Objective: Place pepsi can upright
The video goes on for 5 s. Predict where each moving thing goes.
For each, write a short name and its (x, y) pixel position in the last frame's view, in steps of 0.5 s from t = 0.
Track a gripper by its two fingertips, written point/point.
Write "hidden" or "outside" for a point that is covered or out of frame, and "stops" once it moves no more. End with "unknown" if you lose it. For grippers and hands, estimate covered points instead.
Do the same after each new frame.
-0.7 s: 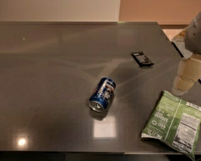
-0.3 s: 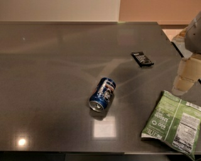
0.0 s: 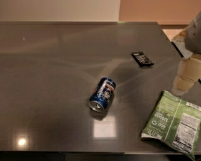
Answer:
blue Pepsi can: (103, 94) (103, 94) (103, 94) (103, 94) (103, 94) (103, 94) (103, 94) (103, 94) (102, 94) (101, 92) (100, 84)
robot gripper: (172, 41)/(177, 93) (139, 42)/(154, 92) (114, 48)/(140, 94) (94, 57)/(130, 97) (84, 67)/(128, 100) (80, 77)/(128, 103) (79, 84)/(128, 105) (80, 90)/(124, 108) (85, 95)/(116, 106) (88, 95)/(109, 103) (88, 83)/(105, 95)

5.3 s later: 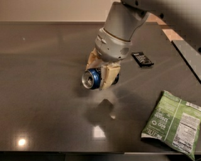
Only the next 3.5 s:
blue Pepsi can: (100, 78) (100, 74) (100, 74) (102, 73) (106, 73) (109, 73) (112, 74) (114, 74)
robot gripper: (88, 73)/(102, 89) (90, 65)/(98, 84) (94, 62)/(96, 82) (99, 60)/(98, 79) (106, 58)/(103, 77) (110, 59)/(106, 77) (115, 60)/(110, 78) (117, 61)/(111, 78)

